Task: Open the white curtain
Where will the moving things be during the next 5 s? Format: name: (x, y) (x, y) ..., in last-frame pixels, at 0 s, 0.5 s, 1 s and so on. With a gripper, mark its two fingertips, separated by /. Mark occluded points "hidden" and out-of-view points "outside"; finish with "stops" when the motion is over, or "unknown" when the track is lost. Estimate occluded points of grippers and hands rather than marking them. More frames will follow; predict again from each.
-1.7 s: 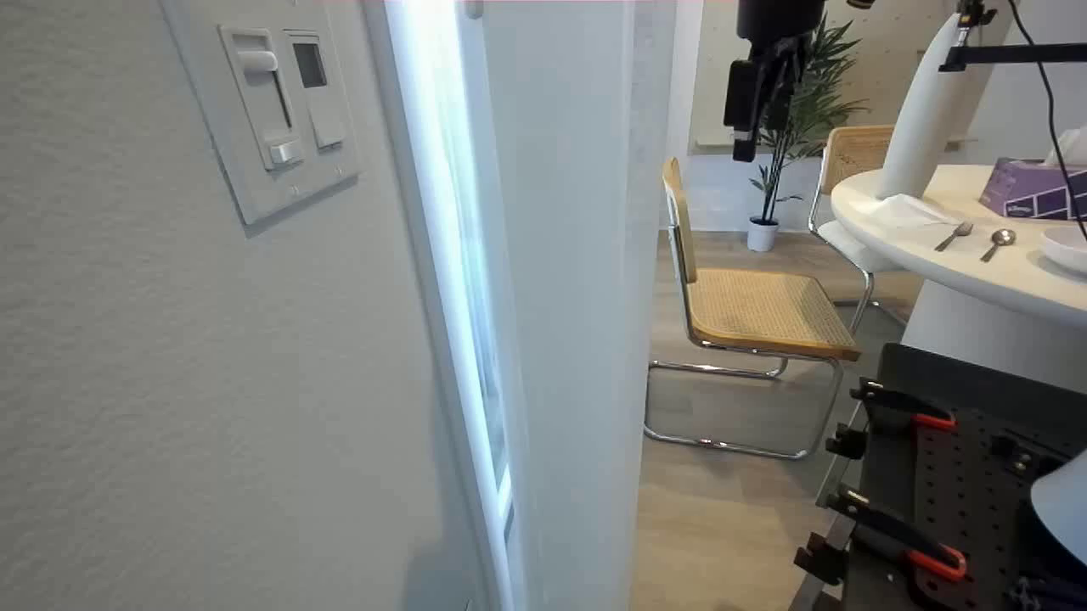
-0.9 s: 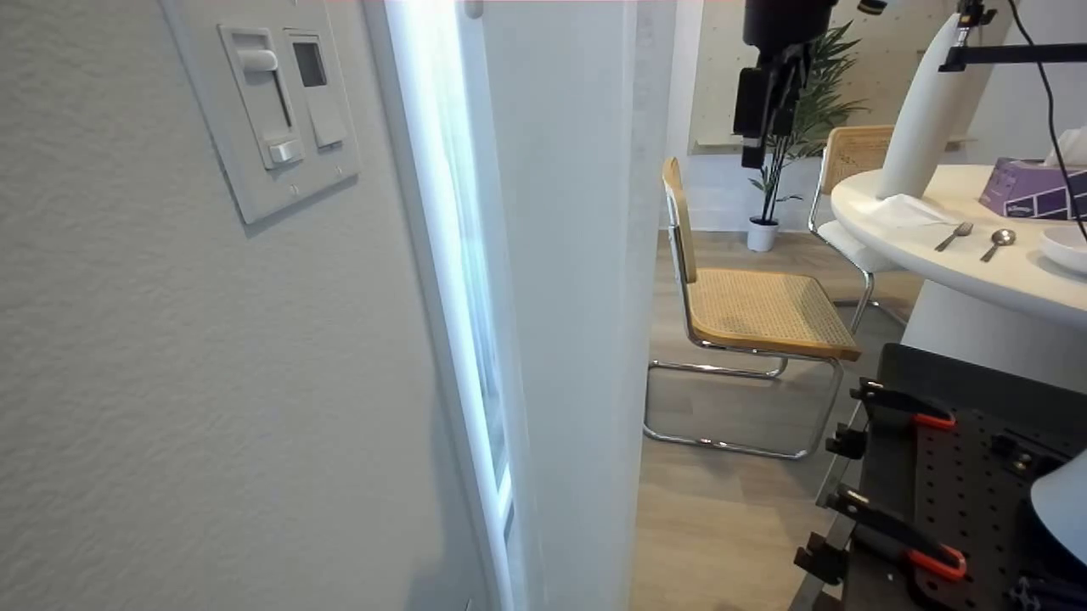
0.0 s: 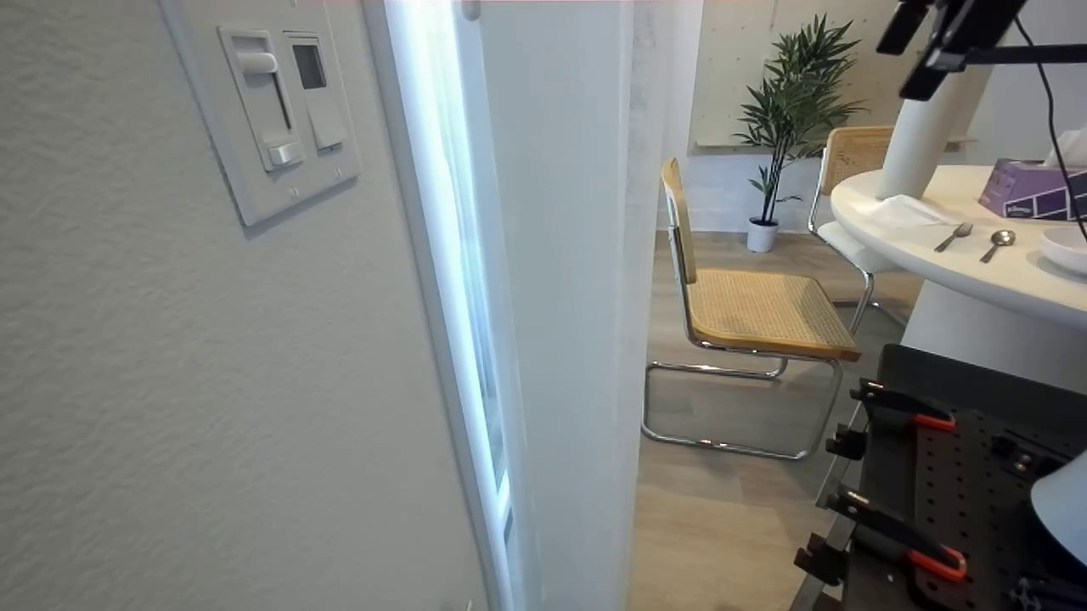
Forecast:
robot gripper: (912, 97)/(887, 51) (961, 108)/(909, 27) (759, 92)/(776, 29) (538, 73)/(632, 33) outside outside outside outside outside outside outside

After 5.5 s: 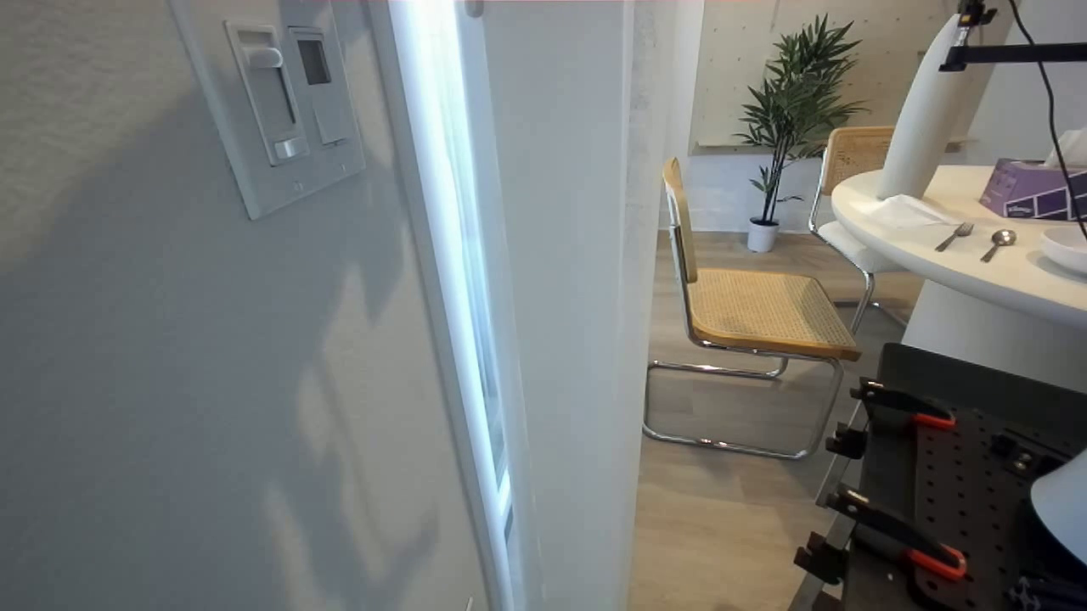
white curtain: (577, 280) (587, 279) (596, 277) (602, 277) (599, 273) (579, 265) (550, 250) (560, 234) (603, 222) (628, 219) (636, 217)

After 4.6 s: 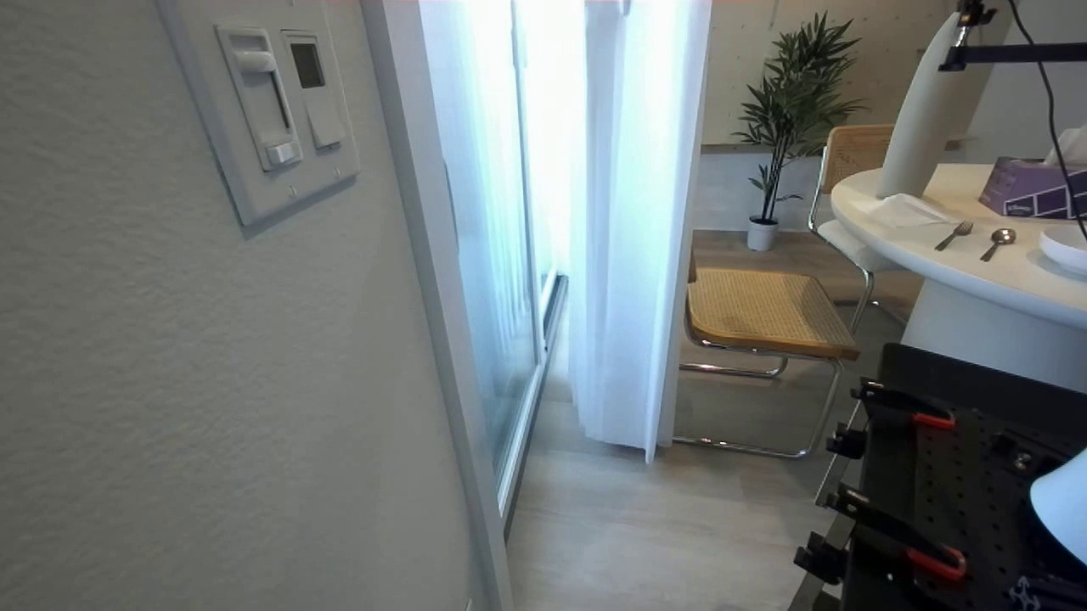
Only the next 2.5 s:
white curtain: (634, 219) (636, 217) (636, 216) (620, 218) (601, 223) (573, 238)

